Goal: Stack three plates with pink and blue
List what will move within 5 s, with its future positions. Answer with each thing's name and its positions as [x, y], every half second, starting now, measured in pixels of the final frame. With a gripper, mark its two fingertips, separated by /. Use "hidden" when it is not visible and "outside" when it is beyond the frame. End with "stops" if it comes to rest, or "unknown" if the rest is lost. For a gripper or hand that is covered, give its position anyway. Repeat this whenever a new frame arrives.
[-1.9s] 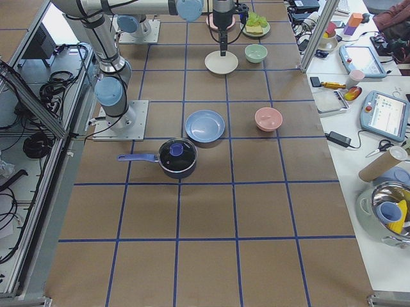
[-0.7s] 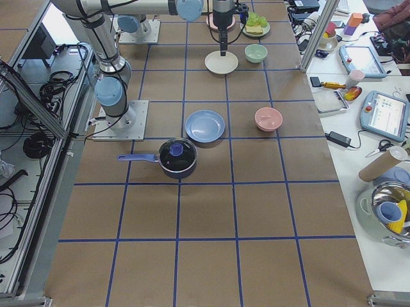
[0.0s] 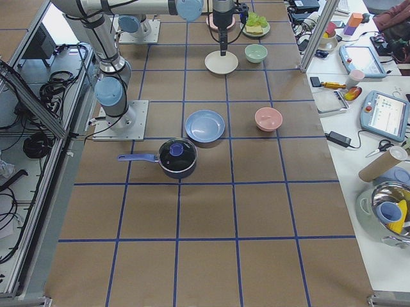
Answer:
pink plate: [220, 22] [220, 22] [220, 22] [221, 22] [221, 23] [222, 24] [226, 27] [227, 36] [225, 47] [223, 53] [222, 58]
right gripper: [223, 16]/[223, 13] [223, 17]/[223, 15] [223, 18]/[223, 16] [223, 18]/[223, 16] [224, 19]/[224, 17] [225, 19]/[225, 17] [230, 22]/[230, 20] [234, 30]/[235, 29] [236, 43]/[237, 41] [233, 49]/[235, 47] [231, 55]/[233, 53]

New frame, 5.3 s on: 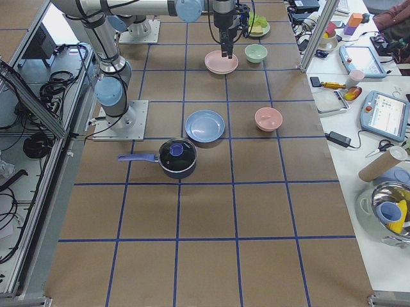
blue plate: [204, 126] [204, 126] [204, 126] [204, 126] [204, 126] [204, 125] [204, 125] [205, 124] [208, 119] [215, 108] [225, 87]
left gripper: [224, 57]/[224, 54] [224, 77]/[224, 74] [219, 98]/[219, 95] [213, 120]/[214, 116] [208, 141]/[208, 136] [206, 144]/[207, 140] [206, 143]/[206, 140] [205, 142]/[206, 139] [210, 136]/[210, 134] [216, 125]/[217, 122] [225, 103]/[225, 100]
right gripper: [229, 58]/[231, 56] [228, 38]/[230, 36] outside outside outside outside outside outside outside outside outside

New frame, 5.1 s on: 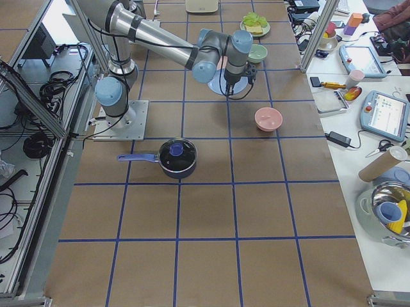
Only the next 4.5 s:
blue plate: [228, 81] [229, 67] [228, 58] [225, 59] [222, 60] stops
left gripper: [228, 97]/[228, 94] [227, 79]/[227, 77] [226, 69]/[227, 66] [229, 73]/[229, 70] [231, 77]/[232, 73] [227, 70]/[227, 67] [216, 56]/[216, 53] [214, 48]/[214, 45] stops

